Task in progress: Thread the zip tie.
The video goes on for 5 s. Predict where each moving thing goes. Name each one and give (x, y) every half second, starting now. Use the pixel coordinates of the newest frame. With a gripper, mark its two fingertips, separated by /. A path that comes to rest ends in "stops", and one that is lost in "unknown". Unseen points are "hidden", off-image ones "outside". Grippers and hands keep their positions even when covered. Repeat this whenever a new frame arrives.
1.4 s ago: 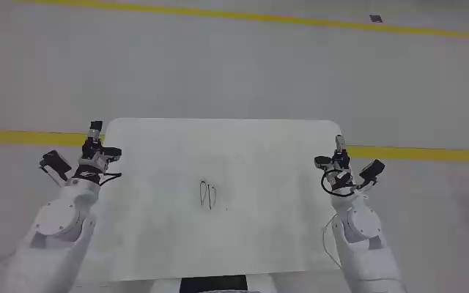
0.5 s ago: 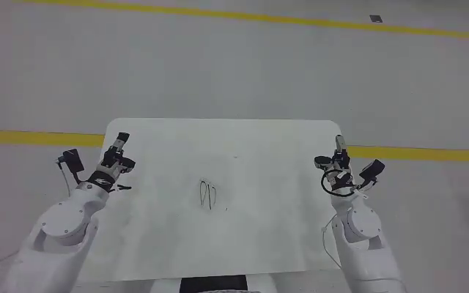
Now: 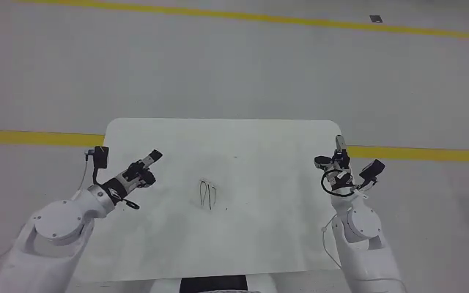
robot's left gripper: (149, 175)/(157, 153) (159, 180)/(175, 162) (161, 184)/(182, 169) (167, 192)/(202, 189) (170, 190)/(205, 190) (172, 189)/(211, 200) (172, 189)/(211, 200) (177, 183)/(215, 200) (175, 184)/(214, 199) (185, 186)/(223, 201) (184, 188)/(221, 203)

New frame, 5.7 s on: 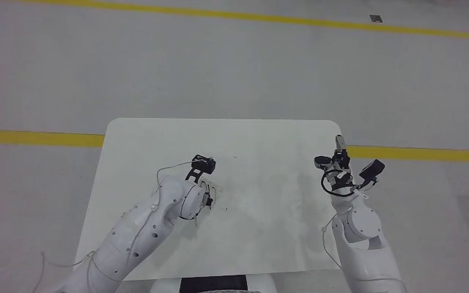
black zip tie: (210, 196) (208, 198) (206, 202) (206, 202) (206, 203) (205, 202) (203, 201) (201, 200) (200, 201) (197, 206) (192, 212)
robot's left gripper: (197, 194)/(209, 199) (200, 196)/(205, 198) (202, 194)/(204, 195) (199, 194)/(209, 198) (198, 196)/(211, 201) (203, 195)/(204, 196) (203, 197)/(203, 198) (204, 197)/(204, 197) (203, 199)/(203, 199) (195, 196)/(195, 196) (191, 212)/(191, 212)

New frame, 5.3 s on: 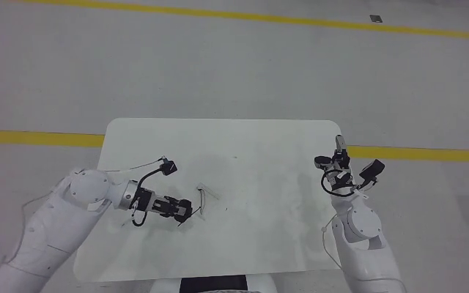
black zip tie: (190, 216) (189, 205) (189, 204) (189, 204) (189, 204) (189, 204) (189, 204) (189, 201) (189, 199) stops
robot's left gripper: (191, 213)/(191, 213) (191, 201)/(191, 201) (191, 199)/(191, 199) (191, 199)/(191, 199) (191, 199)/(191, 199) (191, 199)/(191, 199) (191, 199)/(191, 199) (191, 199)/(191, 199) (192, 195)/(192, 195) stops
robot's right gripper: (340, 134)/(320, 157) (340, 134)/(320, 157) (340, 134)/(320, 157) (285, 139)/(281, 160) (269, 145)/(269, 165) (244, 156)/(247, 174) (236, 162)/(239, 179) (217, 171)/(213, 196) (219, 170)/(210, 199) (210, 169)/(199, 205) (202, 176)/(195, 199)

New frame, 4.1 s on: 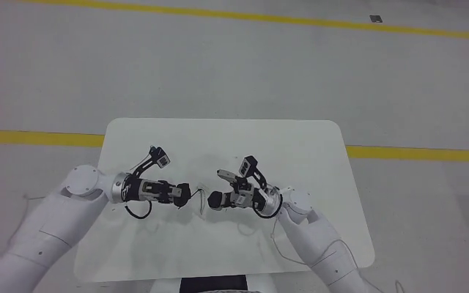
black zip tie: (189, 199) (189, 197) (189, 196) (189, 196) (189, 196) (189, 196) (190, 197) (193, 197) (196, 190) (200, 178) (201, 170)
robot's left gripper: (190, 194)/(190, 194) (189, 192)/(189, 192) (190, 192)/(190, 192) (190, 192)/(190, 192) (190, 192)/(190, 192) (190, 192)/(190, 192) (190, 192)/(190, 192) (190, 192)/(190, 192) (191, 194)/(189, 190) (188, 190)/(174, 171) (188, 185)/(172, 165)
robot's right gripper: (219, 170)/(209, 202) (209, 168)/(198, 204) (201, 178)/(194, 199) (201, 179)/(196, 195) (201, 181)/(198, 190) (201, 181)/(198, 188) (199, 182)/(196, 190) (197, 186)/(197, 186) (207, 173)/(207, 174) (214, 163)/(213, 164) (211, 160)/(210, 161)

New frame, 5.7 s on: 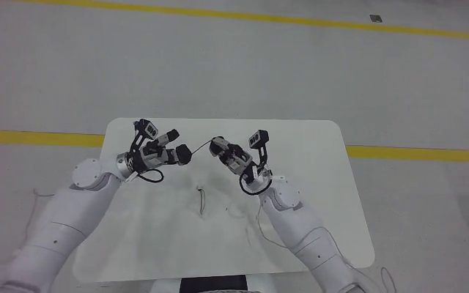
black zip tie: (200, 148) (200, 148) (196, 146) (192, 143) (191, 143) (190, 144) (185, 149) stops
robot's left gripper: (190, 154)/(174, 132) (190, 154)/(174, 132) (190, 154)/(174, 132) (190, 154)/(174, 132) (190, 154)/(174, 132) (192, 154)/(176, 133) (193, 156)/(181, 135) (194, 155)/(182, 135) (194, 154)/(182, 135) (197, 151)/(190, 139) (197, 152)/(192, 142)
robot's right gripper: (212, 138)/(212, 139) (212, 138)/(212, 139) (211, 138)/(211, 138) (204, 133)/(203, 133) (204, 133)/(203, 133) (203, 133)/(203, 134) (198, 140)/(198, 140) (198, 142)/(198, 142) (200, 146)/(200, 146) stops

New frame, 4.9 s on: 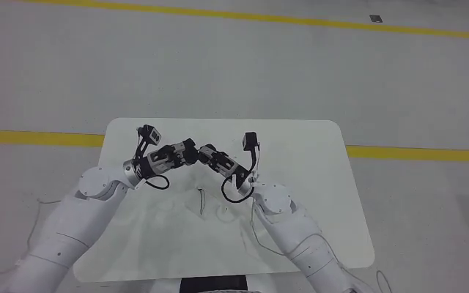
black zip tie: (187, 153) (185, 152) (180, 153) (172, 160) (170, 165) (171, 167) stops
robot's left gripper: (197, 151)/(191, 141) (194, 148)/(194, 148) (187, 149)/(187, 149) (179, 151)/(179, 151) (174, 164)/(174, 163) (176, 166)/(176, 166) stops
robot's right gripper: (200, 148)/(200, 148) (199, 148)/(199, 148) (206, 145)/(204, 152) (214, 145)/(203, 170) (202, 143)/(195, 171) (198, 147)/(189, 175) (187, 161)/(186, 168) (185, 165)/(185, 168) (185, 165)/(184, 169) stops

